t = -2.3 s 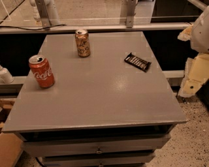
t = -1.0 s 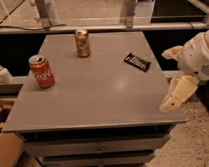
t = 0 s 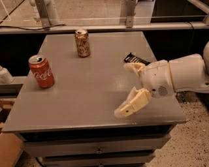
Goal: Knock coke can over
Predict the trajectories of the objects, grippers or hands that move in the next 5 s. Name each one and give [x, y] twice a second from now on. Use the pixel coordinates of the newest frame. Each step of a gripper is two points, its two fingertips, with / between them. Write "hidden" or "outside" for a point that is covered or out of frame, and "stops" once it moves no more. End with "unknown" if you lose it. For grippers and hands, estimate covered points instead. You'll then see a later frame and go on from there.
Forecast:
robot gripper: [117, 114]/[125, 66] [105, 112]/[114, 64] [99, 112]/[109, 64] [87, 113]/[102, 67] [75, 111]/[97, 69] [64, 106]/[91, 69] [53, 99]/[83, 65] [43, 91]/[73, 60] [34, 88]/[65, 58] [27, 84]/[57, 58] [27, 77]/[48, 60]

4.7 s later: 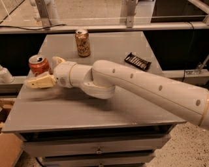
red Coca-Cola can: [42, 71] [42, 71] [46, 75] [64, 77] [76, 76] [96, 68] [108, 62] [109, 64] [110, 65] [106, 63] [98, 64]
robot gripper: [26, 82]/[54, 59] [28, 75]/[45, 61] [34, 77]/[47, 66] [52, 79]/[65, 69] [65, 78]/[76, 67] [85, 71]/[96, 59] [98, 66]/[106, 53] [99, 70]/[106, 56] [101, 72]/[106, 57] [97, 71]/[102, 56] [90, 74]/[94, 58]

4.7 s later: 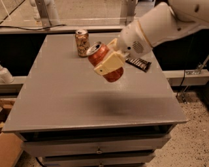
red Coca-Cola can: [105, 62] [94, 65] [84, 67] [68, 79] [66, 81] [67, 77] [70, 74] [72, 72] [72, 74] [70, 77] [70, 80]
robot gripper: [96, 71]/[101, 56] [87, 76]/[91, 60] [77, 80]/[81, 63] [64, 93]/[67, 74] [64, 95]/[65, 76] [67, 91]/[67, 72] [70, 88]/[69, 70] [72, 85]/[72, 68] [72, 86]/[72, 69] [70, 90]/[71, 73] [69, 92]/[70, 75]

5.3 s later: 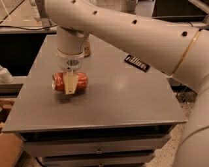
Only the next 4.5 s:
red Coca-Cola can: [70, 82] [67, 83] [65, 85] [63, 86] stops
robot gripper: [70, 94]/[70, 77] [73, 96]/[73, 68] [76, 98]/[75, 60] [81, 96]/[77, 49] [90, 85]/[78, 33] [100, 73]/[92, 9] [104, 69]/[97, 1] [109, 61]/[110, 0] [119, 47]/[123, 0] [126, 38]/[132, 0]

